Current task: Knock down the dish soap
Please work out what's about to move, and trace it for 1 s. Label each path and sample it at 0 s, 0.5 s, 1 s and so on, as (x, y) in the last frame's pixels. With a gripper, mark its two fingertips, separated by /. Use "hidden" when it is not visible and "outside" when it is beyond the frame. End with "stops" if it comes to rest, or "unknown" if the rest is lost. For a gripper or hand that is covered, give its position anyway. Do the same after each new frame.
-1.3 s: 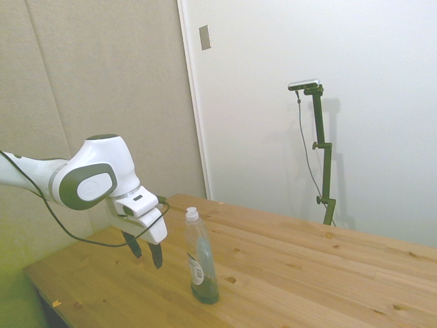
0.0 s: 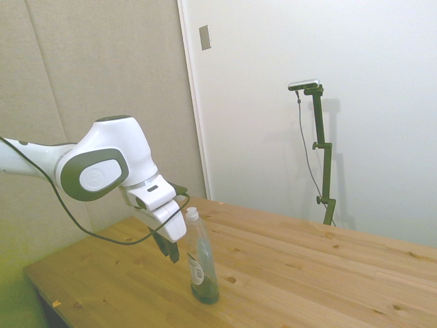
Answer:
clear dish soap bottle: (201, 258) (207, 255) (233, 258)
gripper: (175, 256)/(167, 250) (190, 241)/(189, 240) (231, 225)/(231, 225)

